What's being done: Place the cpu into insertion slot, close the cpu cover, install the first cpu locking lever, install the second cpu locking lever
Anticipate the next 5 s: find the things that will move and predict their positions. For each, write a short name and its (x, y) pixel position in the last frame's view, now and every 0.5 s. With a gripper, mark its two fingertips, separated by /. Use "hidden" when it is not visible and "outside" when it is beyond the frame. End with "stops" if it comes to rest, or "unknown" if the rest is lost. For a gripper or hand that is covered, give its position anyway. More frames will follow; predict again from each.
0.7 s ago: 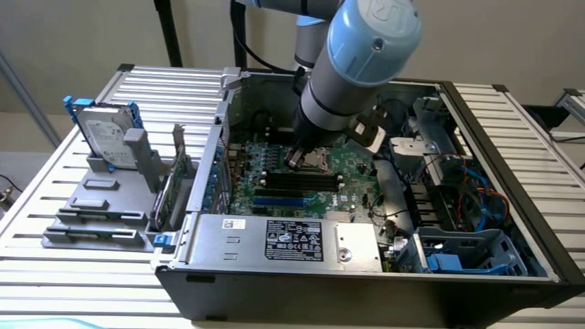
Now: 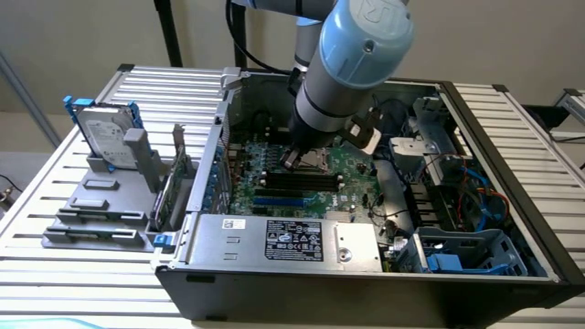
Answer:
gripper: (294, 158)/(294, 158) (293, 159)/(294, 158) (291, 160)/(292, 160) (289, 162)/(289, 162) (286, 164)/(286, 163) (285, 164)/(285, 164) (284, 166)/(285, 166) stops

